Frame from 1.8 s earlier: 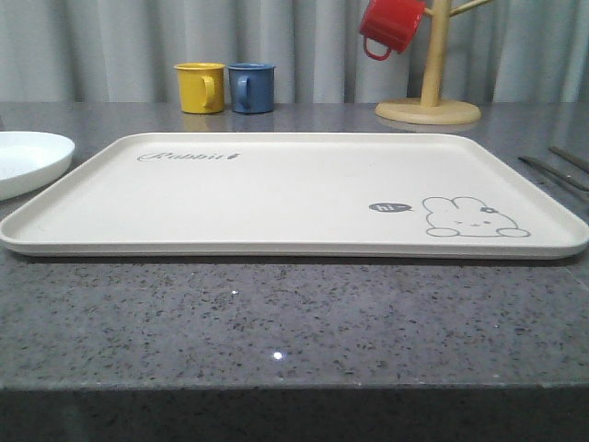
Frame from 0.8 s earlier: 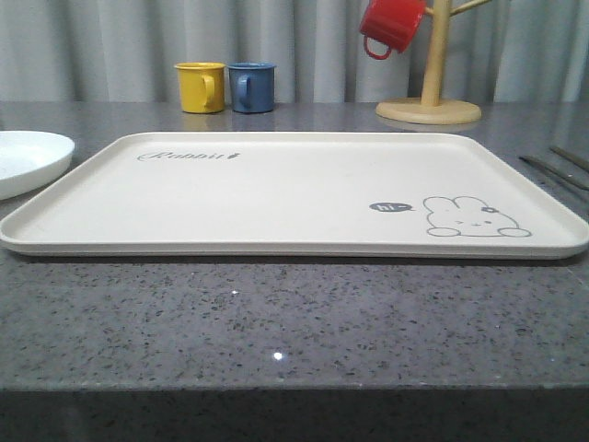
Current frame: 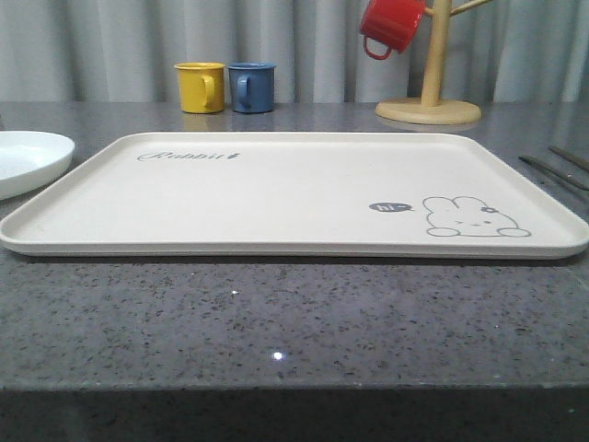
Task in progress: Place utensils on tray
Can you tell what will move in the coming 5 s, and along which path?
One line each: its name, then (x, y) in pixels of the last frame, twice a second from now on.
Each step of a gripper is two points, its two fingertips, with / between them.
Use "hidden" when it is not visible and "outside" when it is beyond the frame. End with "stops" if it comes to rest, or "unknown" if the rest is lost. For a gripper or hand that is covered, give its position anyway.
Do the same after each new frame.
white plate: (26, 163) (26, 163) (26, 163) (26, 163) (26, 163) (27, 160) (36, 123) (109, 96) (168, 163) (180, 187) (180, 188)
robot's left gripper: outside outside outside outside outside outside outside outside (95, 140)/(96, 140) (88, 142)/(111, 136) (42, 1)/(69, 4)

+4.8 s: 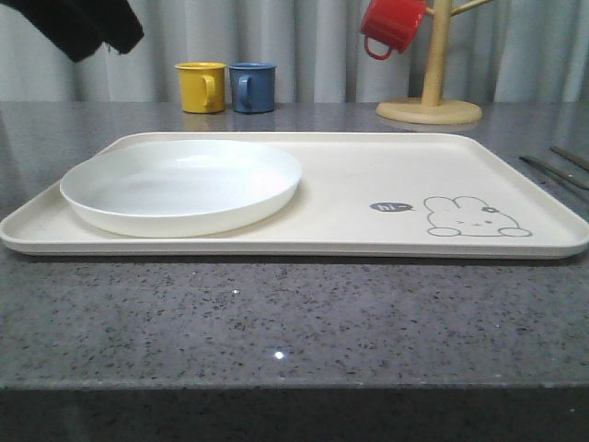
metal fork: (560, 175) (560, 175) (560, 175) (560, 175) (560, 175) (559, 168) (558, 150) (492, 135) (405, 168) (348, 192) (357, 192)
robot's left gripper: (80, 46)/(103, 44) outside outside stops
robot's right gripper: outside outside outside outside (577, 149)/outside (550, 197)/(585, 197) (562, 190)/(570, 190) (464, 138)/(471, 138) (378, 173)/(386, 174) (321, 194)/(329, 196) (317, 192)/(351, 200)

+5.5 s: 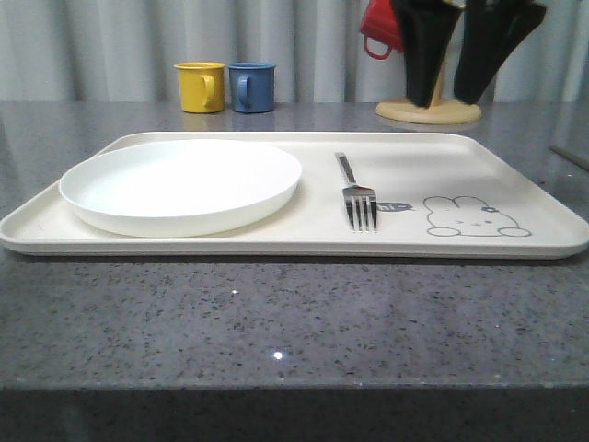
pair of metal chopsticks: (573, 159) (573, 159) (573, 159) (573, 159) (573, 159) (573, 159) (500, 157) (426, 169) (416, 193) stops
robot's right gripper: (390, 116)/(437, 115) outside outside outside outside outside (482, 168)/(500, 169) (401, 175)/(418, 180) (390, 197)/(425, 207) (516, 122)/(566, 118) outside

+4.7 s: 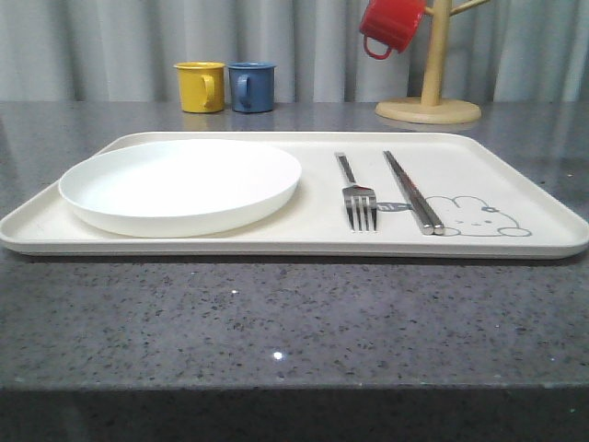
metal spoon: hidden hidden hidden hidden hidden (518, 137) (503, 156) (491, 185) (490, 195) stops
robot's right gripper: outside outside outside outside outside (538, 121)/(545, 123) (456, 162)/(464, 165) (457, 186)/(464, 189) (448, 183)/(482, 191) (476, 44)/(516, 51) outside

